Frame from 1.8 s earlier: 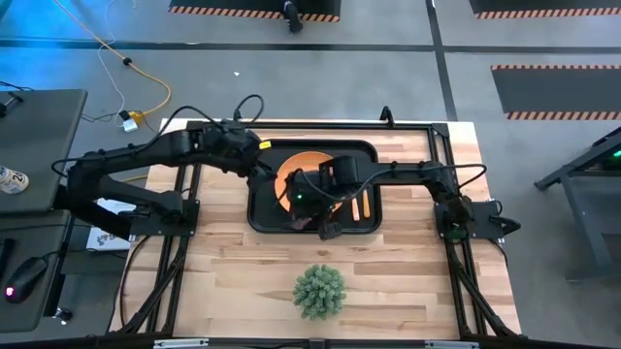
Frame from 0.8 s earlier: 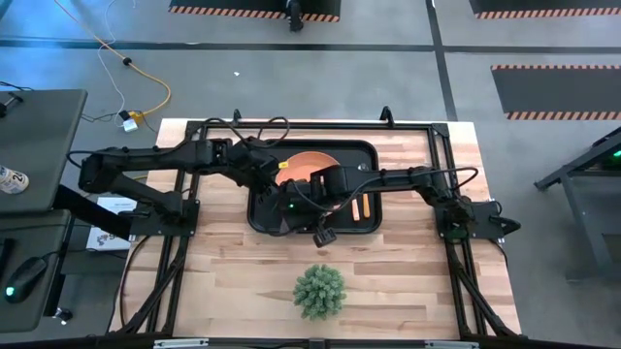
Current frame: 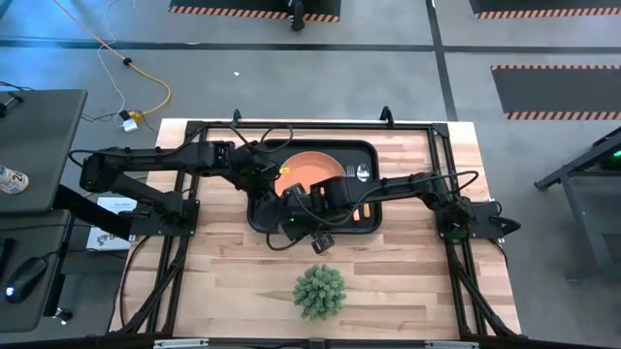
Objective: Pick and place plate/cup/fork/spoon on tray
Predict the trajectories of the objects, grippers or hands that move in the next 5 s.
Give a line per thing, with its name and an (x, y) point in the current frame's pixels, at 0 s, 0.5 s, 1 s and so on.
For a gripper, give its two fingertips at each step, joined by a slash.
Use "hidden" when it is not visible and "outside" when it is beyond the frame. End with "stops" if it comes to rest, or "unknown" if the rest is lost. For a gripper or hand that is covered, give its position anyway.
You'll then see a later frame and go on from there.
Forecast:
robot's left gripper: (277, 198)/(281, 205) (271, 212)/(273, 215) (269, 213)/(270, 214) (270, 214)/(270, 214) (267, 212)/(267, 213) (255, 203)/(255, 204) (252, 200)/(252, 201) stops
robot's right gripper: (297, 226)/(297, 226) (294, 229)/(294, 229) (293, 232)/(292, 231) (292, 235)/(291, 235) (292, 242)/(292, 242) (283, 255)/(283, 255) (287, 260)/(287, 260) (289, 260)/(289, 260) (287, 258)/(286, 257) (287, 256)/(284, 252) (290, 247)/(287, 242)

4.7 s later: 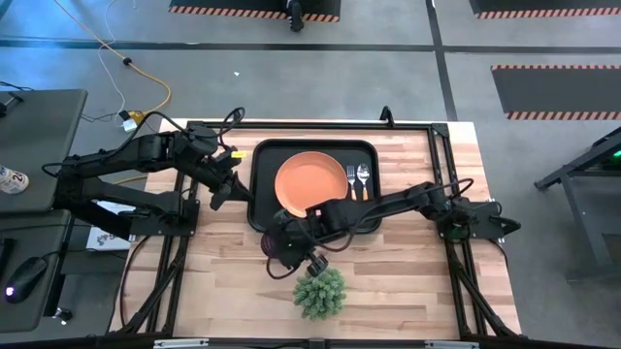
purple cup: (277, 244) (277, 244) (277, 244) (277, 244) (277, 244) (277, 245) (277, 245) (275, 249) (271, 251) (268, 209) (266, 160)
robot's left gripper: (253, 198)/(253, 199) (253, 190)/(254, 192) (255, 209)/(257, 212) (260, 219)/(263, 223) (263, 228)/(266, 233) (264, 228)/(266, 233) (265, 230)/(268, 235) (266, 236)/(269, 240) (269, 235)/(269, 236) (261, 201)/(261, 201) (252, 137)/(252, 138)
robot's right gripper: (287, 254)/(284, 250) (296, 242)/(293, 236) (313, 217)/(311, 211) (316, 215)/(315, 209) (316, 215)/(315, 209) (317, 215)/(315, 209) (316, 211)/(315, 205) (316, 211)/(315, 205) (316, 211)/(315, 205) (319, 210)/(317, 204) (323, 209)/(322, 203)

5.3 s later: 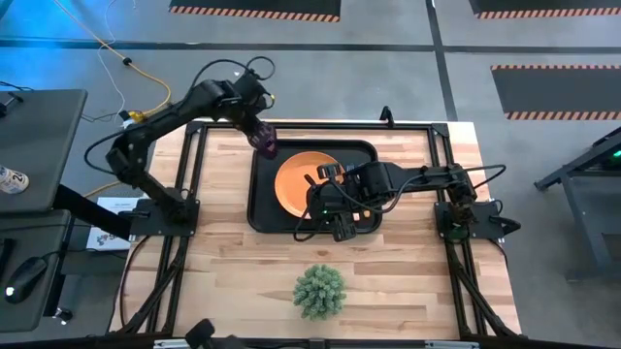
robot's left gripper: (255, 128)/(255, 128) (260, 136)/(260, 136) (260, 136)/(260, 136) (258, 136)/(260, 137) (256, 134)/(260, 138) (256, 124)/(261, 129) (247, 120)/(252, 125) (236, 133)/(238, 140) (232, 153)/(232, 160) (238, 167)/(238, 174) (244, 171)/(245, 177)
robot's right gripper: (323, 207)/(321, 201) (322, 203)/(321, 198) (322, 202)/(321, 196) (322, 202)/(321, 196) (322, 202)/(321, 196) (322, 202)/(321, 197) (330, 200)/(329, 194) (334, 188)/(333, 182) (330, 200)/(329, 195) (345, 201)/(345, 195) (358, 210)/(358, 205)

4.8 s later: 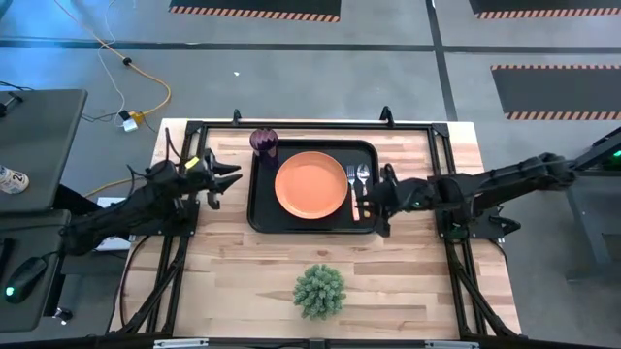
robot's right gripper: (354, 206)/(355, 201) (365, 212)/(365, 207) (378, 206)/(378, 201) (385, 204)/(385, 199) (390, 193)/(391, 188) (389, 198)/(390, 193) stops

